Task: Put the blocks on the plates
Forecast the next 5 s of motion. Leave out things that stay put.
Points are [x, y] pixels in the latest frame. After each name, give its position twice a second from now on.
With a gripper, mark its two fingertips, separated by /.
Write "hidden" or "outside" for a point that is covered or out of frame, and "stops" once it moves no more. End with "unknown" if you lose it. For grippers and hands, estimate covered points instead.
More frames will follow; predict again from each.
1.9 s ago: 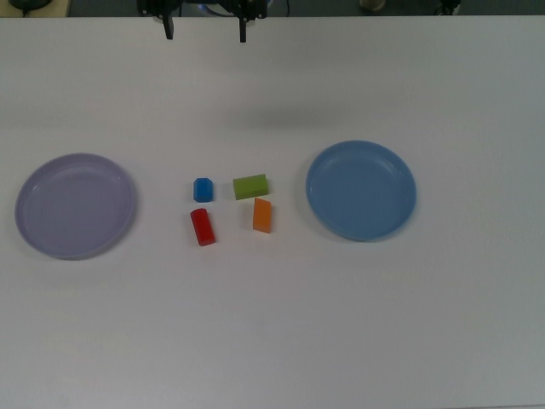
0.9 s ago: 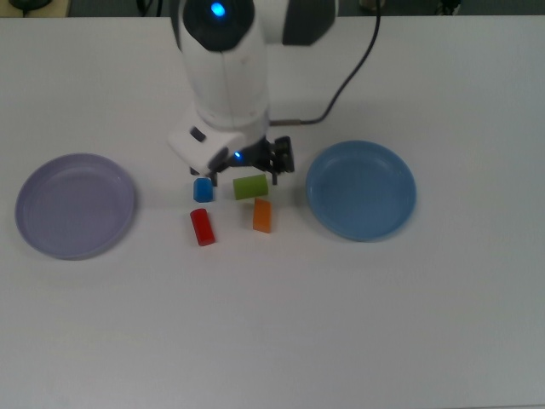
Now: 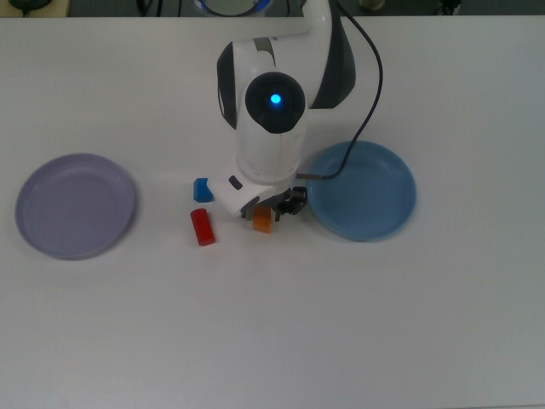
orange block: [262, 216] [256, 216] [303, 195] [320, 193] [343, 193] [355, 192] stops
gripper: [246, 214]/[277, 217] [249, 216]/[267, 219] [288, 192]/[306, 193] [319, 183]/[338, 185] [293, 185]/[339, 188] [216, 195]/[264, 184] [219, 193]/[264, 180] [217, 190]/[262, 177] [211, 180]/[257, 168] [218, 181]/[262, 168] [230, 182]/[260, 172]

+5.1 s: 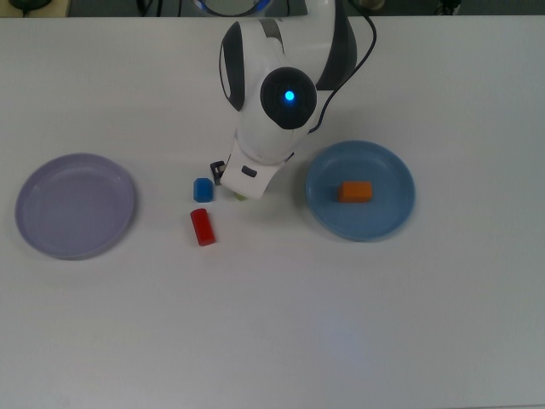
green block: [250, 185] [313, 163] [338, 173] stops
red cylinder block: [203, 228] [203, 228] [203, 228] [203, 228] [203, 228] [203, 228] [191, 229] [157, 227] [85, 213] [48, 206] [54, 202]
gripper: [230, 182]/[260, 172] [291, 160]/[321, 148] [333, 168]/[362, 161] [301, 177]/[347, 173] [187, 186]/[238, 190] [171, 204]/[221, 209] [176, 230]/[201, 233] [169, 232]/[187, 234] [76, 211]/[96, 215] [39, 204]/[57, 209] [38, 195]/[62, 202]

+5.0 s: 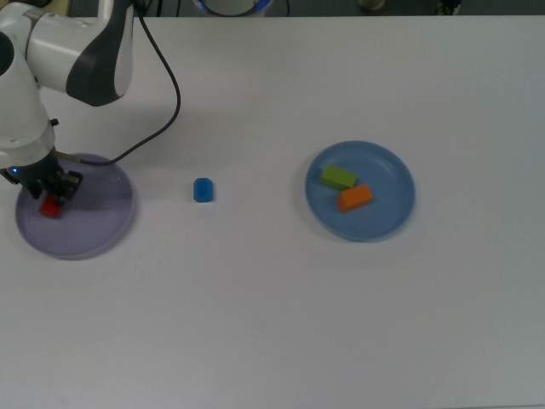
blue block: [203, 190] [203, 190] [203, 190] [203, 190] [202, 190] [194, 192] [157, 194] [101, 193] [89, 201] [94, 216] [94, 216]
gripper: [39, 196]/[60, 202] [47, 178]/[95, 191] [132, 174]/[182, 178] [185, 176]/[232, 174] [190, 181]/[222, 182] [187, 186]/[206, 187] [146, 189]/[167, 190] [91, 187]/[111, 190] [81, 190]/[103, 194] [74, 180]/[121, 189] [142, 149]/[198, 154]

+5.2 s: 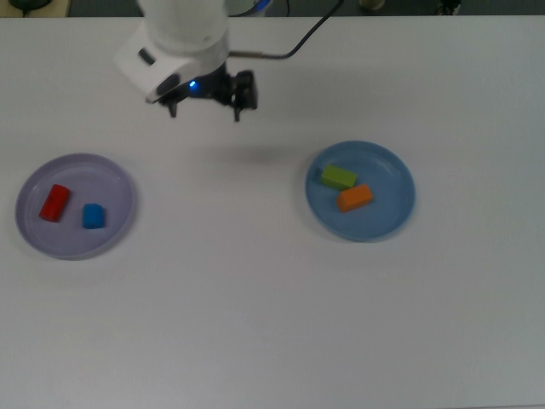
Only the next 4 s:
gripper: [177, 111]/[236, 115] [205, 49]/[267, 50] [189, 42]/[252, 44] [189, 46]/[253, 49] [182, 46]/[247, 44] [181, 53]/[245, 49] stops

